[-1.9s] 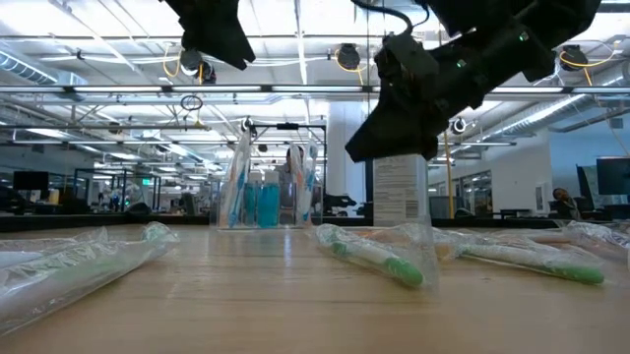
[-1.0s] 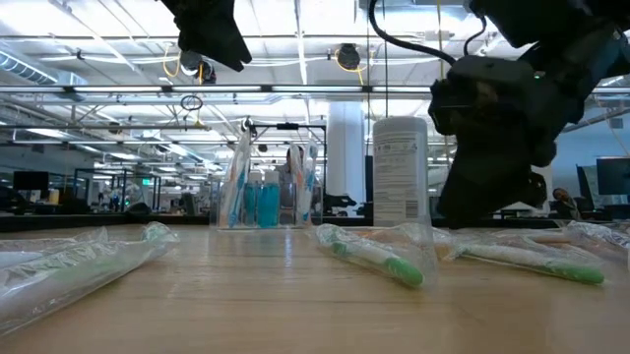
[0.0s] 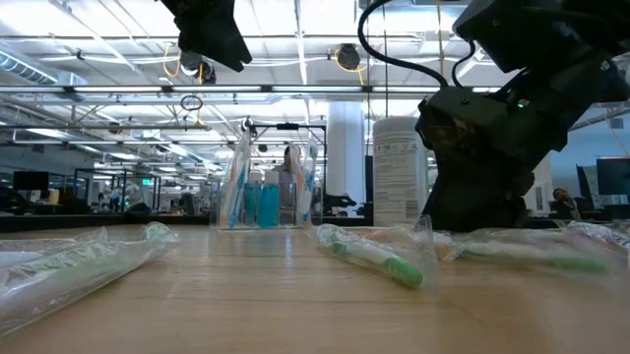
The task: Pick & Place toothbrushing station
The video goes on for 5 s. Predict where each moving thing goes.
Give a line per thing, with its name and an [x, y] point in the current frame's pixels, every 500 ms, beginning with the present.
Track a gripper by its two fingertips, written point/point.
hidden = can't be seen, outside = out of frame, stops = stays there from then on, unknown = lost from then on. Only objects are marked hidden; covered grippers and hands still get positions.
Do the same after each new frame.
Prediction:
wrapped green and white toothbrush: [525, 253] [508, 231] [380, 147] [337, 89] [305, 122] [298, 161] [300, 172] [305, 173] [308, 175] stops
robot's left gripper: [243, 70]/[250, 63] [243, 70]/[250, 63] [238, 69]/[244, 62] [207, 39]/[210, 30] [200, 40]/[204, 32] [183, 55]/[187, 48] [179, 64]/[185, 56] [175, 68]/[182, 59] [173, 68]/[180, 56] [137, 76]/[145, 50] outside
robot's right gripper: [422, 242]/[427, 247] [411, 231]/[411, 231] [343, 109]/[343, 109] [335, 55]/[335, 55] [298, 91]/[298, 91] [295, 126]/[295, 126] [300, 161]/[300, 161] [309, 153]/[314, 154] [318, 150]/[328, 149] [365, 146]/[373, 145] [381, 136]/[388, 138]

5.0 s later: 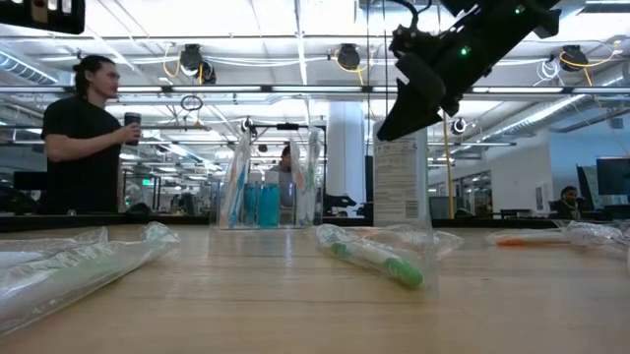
wrapped white toothbrush: [37, 252] [37, 252] [37, 252] [37, 252] [37, 252] [38, 250] [42, 236] [45, 223] [102, 135] [178, 40] [205, 55]
robot's left gripper: outside outside outside outside outside outside outside outside [86, 68]/[85, 68] outside outside
robot's right gripper: [381, 138]/[388, 139] [386, 123]/[390, 129] [384, 113]/[388, 120] stops

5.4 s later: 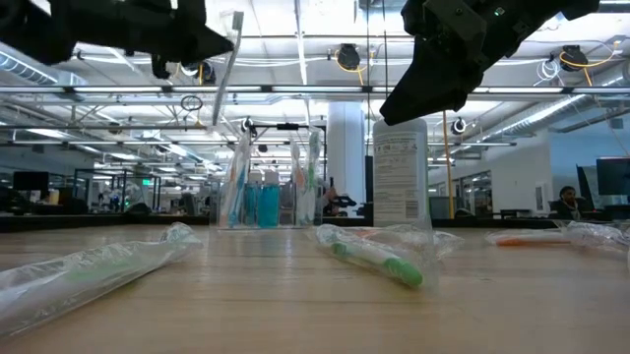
wrapped white toothbrush: [227, 69] [244, 118] [242, 157] [236, 167] [230, 174] stops
robot's left gripper: [233, 44]/[233, 44] [253, 89]/[253, 89] [251, 129]/[251, 129] [224, 145]/[225, 145] [226, 159]/[230, 160] [225, 145]/[237, 145] [221, 85]/[230, 80] [234, 42]/[233, 27] [233, 31]/[229, 12] [234, 35]/[231, 17] [234, 37]/[231, 19]
robot's right gripper: [384, 113]/[388, 121] [384, 113]/[388, 121] [384, 113]/[388, 121] [384, 113]/[388, 121] [384, 113]/[388, 121] [384, 113]/[388, 121] [384, 113]/[388, 121] [383, 113]/[388, 121] [383, 112]/[388, 121] [368, 84]/[372, 99] [464, 121]/[463, 134]

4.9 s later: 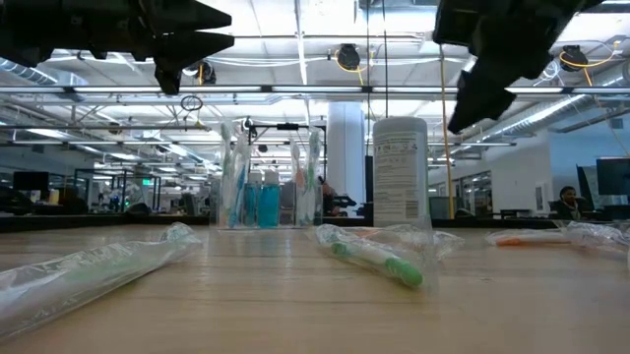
wrapped orange and white toothbrush: [549, 237] [549, 237] [549, 237] [549, 237] [549, 237] [550, 236] [553, 231] [537, 235] [534, 236] [534, 236] [530, 232]
robot's left gripper: [234, 37]/[231, 18] [234, 39]/[232, 20] [234, 41]/[232, 22] [234, 41]/[232, 22] [236, 44]/[234, 25] stops
robot's right gripper: [459, 108]/[453, 126] [516, 163]/[535, 167] [489, 157]/[504, 161] [416, 116]/[427, 125] [557, 178]/[569, 181] outside outside outside [578, 207]/[577, 207] [592, 223]/[575, 214] [612, 240]/[600, 234]

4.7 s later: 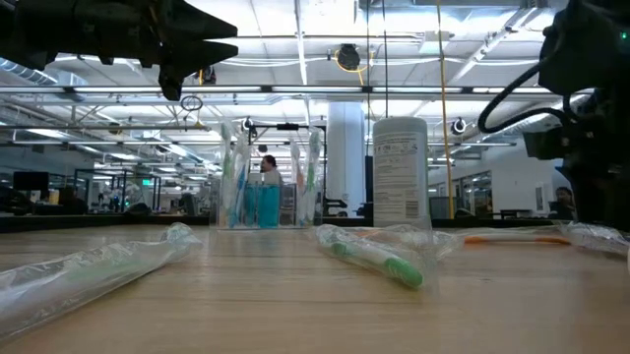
wrapped orange and white toothbrush: [534, 236] [528, 230] [448, 138] [328, 76] [317, 114] [316, 134] [313, 148] [311, 161] [309, 166] [308, 170] [309, 172]
robot's left gripper: [238, 47]/[237, 30] [238, 47]/[237, 30] [238, 45]/[237, 27] [249, 24]/[246, 6] [249, 20]/[245, 4] [250, 21]/[246, 7] [253, 31]/[251, 17] [253, 30]/[251, 16] [253, 30]/[251, 16] [253, 30]/[251, 15] [253, 37]/[251, 23]
robot's right gripper: [614, 239]/[590, 226] [602, 239]/[601, 238] [496, 156]/[496, 156] [365, 71]/[365, 71] [343, 96]/[343, 96] [348, 124]/[348, 124] [335, 118]/[335, 118] [327, 121]/[327, 121] [325, 139]/[325, 139] [317, 142]/[313, 136] [327, 141]/[321, 128]

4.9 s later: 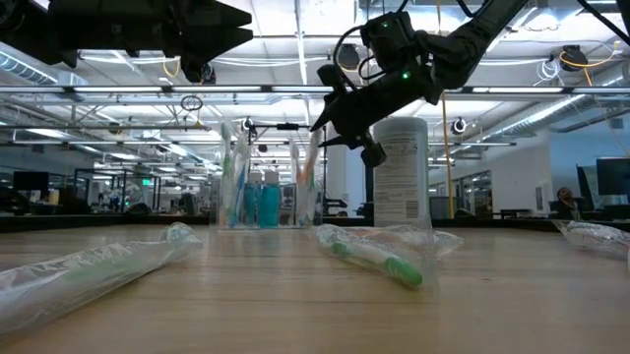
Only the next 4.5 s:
wrapped green and white toothbrush: [85, 275] [85, 275] [85, 275] [85, 275] [85, 275] [85, 275] [85, 275] [88, 276] [97, 273] [106, 262]
robot's left gripper: [253, 32]/[251, 17] [253, 43]/[251, 30] [253, 46]/[252, 32] [252, 52]/[252, 39] [242, 26]/[232, 2] [207, 42]/[201, 7] [190, 64]/[198, 31] [129, 220]/[150, 198] [178, 256]/[196, 245] [207, 252]/[208, 252]
robot's right gripper: [321, 144]/[315, 131] [357, 119]/[355, 107] [399, 76]/[405, 75] [401, 61]/[405, 67] [399, 53]/[401, 63] [399, 56]/[401, 65] [399, 54]/[401, 63] [399, 60]/[401, 68] [401, 75]/[402, 83] [402, 83]/[404, 91]

